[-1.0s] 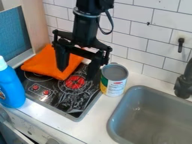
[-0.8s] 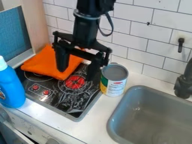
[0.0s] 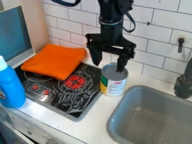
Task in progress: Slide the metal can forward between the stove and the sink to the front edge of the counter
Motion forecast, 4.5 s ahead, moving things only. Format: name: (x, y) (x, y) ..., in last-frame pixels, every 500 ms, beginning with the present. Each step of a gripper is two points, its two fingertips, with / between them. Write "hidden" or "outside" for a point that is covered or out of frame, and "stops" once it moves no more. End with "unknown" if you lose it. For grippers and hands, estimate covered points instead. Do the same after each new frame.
metal can with label: (114, 80) (114, 80) (114, 80) (114, 80) (114, 80) (113, 81) (99, 92) (85, 110) (80, 116) (80, 116)
black robot gripper: (97, 66)/(119, 72) (109, 60)/(130, 65) (113, 62)/(132, 68) (111, 62)/(130, 68) (111, 63)/(130, 69) (109, 70)/(128, 76) (94, 81)/(114, 88) (79, 94)/(101, 103) (73, 94)/(96, 103) (69, 86)/(94, 95)

